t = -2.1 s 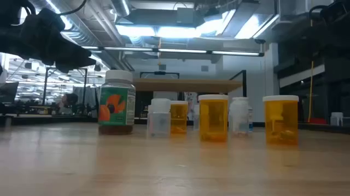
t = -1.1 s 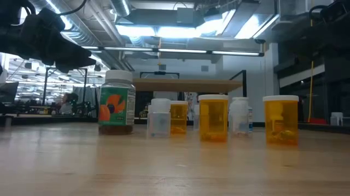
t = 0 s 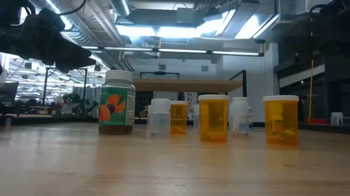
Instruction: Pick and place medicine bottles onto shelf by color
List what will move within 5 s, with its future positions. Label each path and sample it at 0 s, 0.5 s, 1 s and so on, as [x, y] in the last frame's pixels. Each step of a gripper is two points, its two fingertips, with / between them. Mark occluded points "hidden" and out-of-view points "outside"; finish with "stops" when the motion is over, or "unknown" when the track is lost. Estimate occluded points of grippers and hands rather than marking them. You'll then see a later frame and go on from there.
small white bottle with dark label: [277, 122] [277, 122] [277, 122] [277, 122] [277, 122] [277, 122] [276, 121] [266, 87] [216, 44] [219, 74] [221, 75]
robot's right gripper: [302, 30]/[282, 44] outside [278, 11]/[274, 27] [265, 73]/[274, 79] [270, 105]/[280, 107] [266, 118]/[276, 117] [268, 117]/[274, 117] [258, 84]/[263, 85] [215, 39]/[220, 41] [216, 71]/[220, 72] [218, 75]/[223, 75]

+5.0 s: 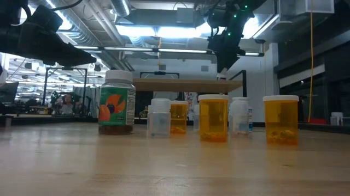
green-label vitamin bottle: [117, 102] [117, 102] [117, 102] [117, 102] [117, 102] [117, 102] [117, 102] [117, 102] [116, 102] [128, 78] [146, 46]
robot's left gripper: [96, 59]/[91, 56] [96, 59]/[91, 56] [97, 51]/[93, 42] [107, 26]/[102, 12] [116, 28]/[110, 18] [128, 40]/[125, 31] [129, 63]/[126, 56] [127, 77]/[124, 73] [124, 82]/[123, 79] [127, 66]/[126, 60] [149, 22]/[153, 19]
robot's right gripper: [218, 75]/[223, 75] [210, 54]/[217, 56] [229, 16]/[231, 25] [256, 22]/[260, 31] [253, 39]/[255, 53] [250, 39]/[252, 54] stops

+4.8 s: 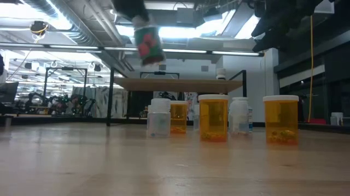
green-label vitamin bottle: [148, 41] [144, 52] [142, 64] [139, 66] stops
robot's left gripper: [146, 24]/[149, 20] [141, 41]/[147, 39] [140, 54]/[146, 51] [135, 57]/[143, 56] [146, 41]/[153, 39] [131, 25]/[129, 13] [102, 22]/[96, 12] [83, 38]/[78, 32] [83, 40]/[79, 35] [87, 40]/[83, 34] [88, 40]/[83, 34]
robot's right gripper: [252, 41]/[253, 55] [251, 40]/[253, 55] [251, 40]/[252, 55] [251, 40]/[252, 55] [251, 40]/[253, 55] [248, 53]/[249, 65] [233, 79]/[241, 85] [235, 90]/[246, 90] [233, 101]/[243, 101] [234, 104]/[243, 104] [235, 106]/[242, 107]

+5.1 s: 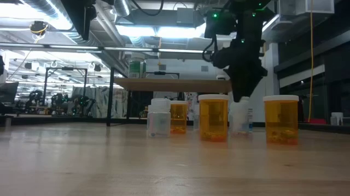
white bottle with blue label: [241, 115] [219, 57] [207, 51] [202, 61] [201, 71] [201, 74] stops
robot's left gripper: [88, 40]/[83, 34] [88, 40]/[83, 34] [94, 39]/[89, 34] [95, 39]/[91, 33] [95, 39]/[91, 33] [95, 39]/[91, 33] [95, 39]/[91, 33] [95, 39]/[91, 33] [97, 39]/[93, 33] [104, 38]/[101, 31] [104, 38]/[101, 31]
robot's right gripper: [236, 106]/[242, 107] [219, 46]/[221, 52] [219, 43]/[223, 47] [202, 59]/[206, 62] [201, 66]/[205, 68] [199, 68]/[205, 71] [209, 37]/[215, 45] outside/[237, 14] [266, 54]/[262, 69] [298, 84]/[277, 94] [290, 82]/[263, 89]

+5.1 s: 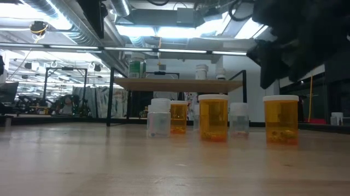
amber pill bottle with white cap: [281, 120] [281, 120] [281, 120] [277, 120] [271, 83] [250, 56] [221, 53] [222, 68] [220, 71] stops
robot's left gripper: [104, 38]/[101, 31] [104, 38]/[101, 31] [104, 38]/[101, 31] [104, 38]/[101, 31] [104, 38]/[101, 31] [99, 37]/[95, 31] [91, 46]/[92, 38] [104, 54]/[105, 43] [106, 52]/[107, 41] stops
robot's right gripper: [290, 89]/[263, 95] [292, 113]/[264, 114] [288, 113]/[264, 114] [281, 113]/[261, 113] [277, 82]/[260, 87] [231, 31]/[225, 33] [219, 51]/[218, 53] [219, 65]/[220, 67] [215, 66]/[216, 69] [217, 33]/[216, 43] [228, 42]/[225, 53]

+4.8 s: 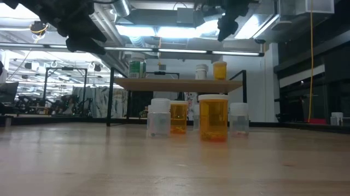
clear pill bottle with white cap: [239, 120] [239, 120] [239, 120] [239, 120] [239, 120] [206, 65] [190, 39] [202, 65] [203, 71] stops
robot's right gripper: [223, 32]/[219, 45] [232, 61]/[231, 69] [240, 92]/[233, 95] [238, 118]/[232, 116] [237, 121]/[235, 120] [209, 64]/[209, 65] [187, 38]/[190, 39] [199, 63]/[202, 65] [201, 69]/[204, 70] [197, 67]/[200, 69] [189, 40]/[192, 45]

